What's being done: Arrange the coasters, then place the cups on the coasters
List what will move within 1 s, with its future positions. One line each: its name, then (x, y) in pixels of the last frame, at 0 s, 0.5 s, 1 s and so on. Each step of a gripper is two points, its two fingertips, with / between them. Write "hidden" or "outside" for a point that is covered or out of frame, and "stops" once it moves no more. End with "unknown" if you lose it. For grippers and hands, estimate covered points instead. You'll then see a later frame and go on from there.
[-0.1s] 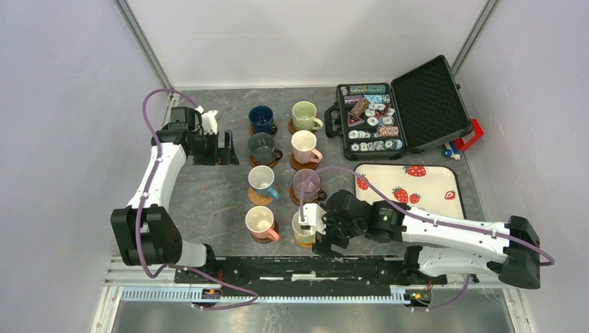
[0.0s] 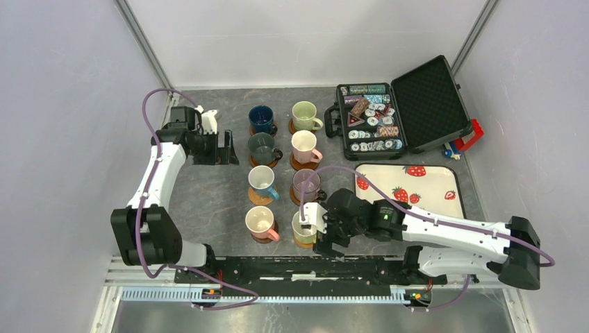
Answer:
robot's left gripper: (216, 162)/(238, 162) (208, 142)/(231, 143) (203, 126)/(226, 127)
robot's right gripper: (322, 255)/(323, 226) (323, 191)/(335, 167) (376, 127)/(397, 116)

